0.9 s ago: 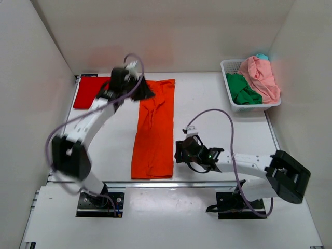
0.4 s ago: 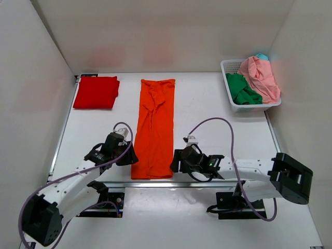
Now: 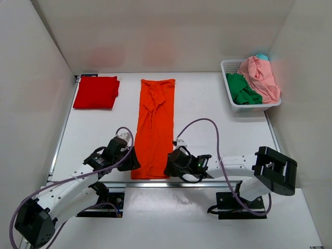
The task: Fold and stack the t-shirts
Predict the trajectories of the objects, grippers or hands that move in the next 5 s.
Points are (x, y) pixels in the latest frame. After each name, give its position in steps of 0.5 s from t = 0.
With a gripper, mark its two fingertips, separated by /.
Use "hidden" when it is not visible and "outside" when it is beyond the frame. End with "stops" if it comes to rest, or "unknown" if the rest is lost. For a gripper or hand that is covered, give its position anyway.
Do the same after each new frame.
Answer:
orange t-shirt: (155, 131) (156, 131) (158, 131) (158, 133) (159, 127) (159, 121) (160, 118) (160, 118) (160, 118) (160, 119) (159, 129)
robot's left gripper: (133, 166)/(140, 165) (134, 175)/(141, 174) (139, 177)/(144, 177) (139, 181)/(139, 181) (139, 156)/(139, 156) (140, 133)/(140, 133) (141, 120)/(144, 118) (138, 123)/(143, 120) (132, 146)/(138, 143) (141, 148)/(141, 148) (139, 164)/(139, 164)
robot's right gripper: (165, 172)/(168, 172) (172, 171)/(173, 171) (175, 170)/(176, 170) (171, 182)/(173, 182) (172, 155)/(173, 155) (175, 136)/(176, 137) (175, 121)/(178, 122) (177, 123)/(184, 126) (177, 148)/(185, 151) (171, 152)/(173, 152) (176, 169)/(178, 169)

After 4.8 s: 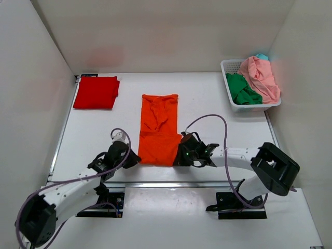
orange t-shirt: (159, 131) (160, 127) (159, 120) (162, 113) (164, 110) (168, 110) (148, 107) (112, 89) (100, 89) (94, 92) (92, 93)
robot's left gripper: (140, 158)/(140, 158) (138, 152)/(138, 152) (138, 117)/(138, 117) (137, 97)/(144, 93) (139, 110)/(149, 106) (159, 106)/(159, 106) (139, 99)/(140, 99) (102, 74)/(104, 73) (83, 80)/(92, 78) (86, 81)/(97, 78) (118, 104)/(127, 103)
robot's right gripper: (174, 164)/(175, 164) (176, 154)/(178, 154) (177, 121)/(178, 121) (181, 95)/(186, 96) (183, 111)/(193, 114) (192, 106)/(202, 109) (194, 108)/(204, 112) (194, 107)/(203, 110) (193, 109)/(202, 112) (195, 109)/(209, 111) (235, 83)/(250, 87)

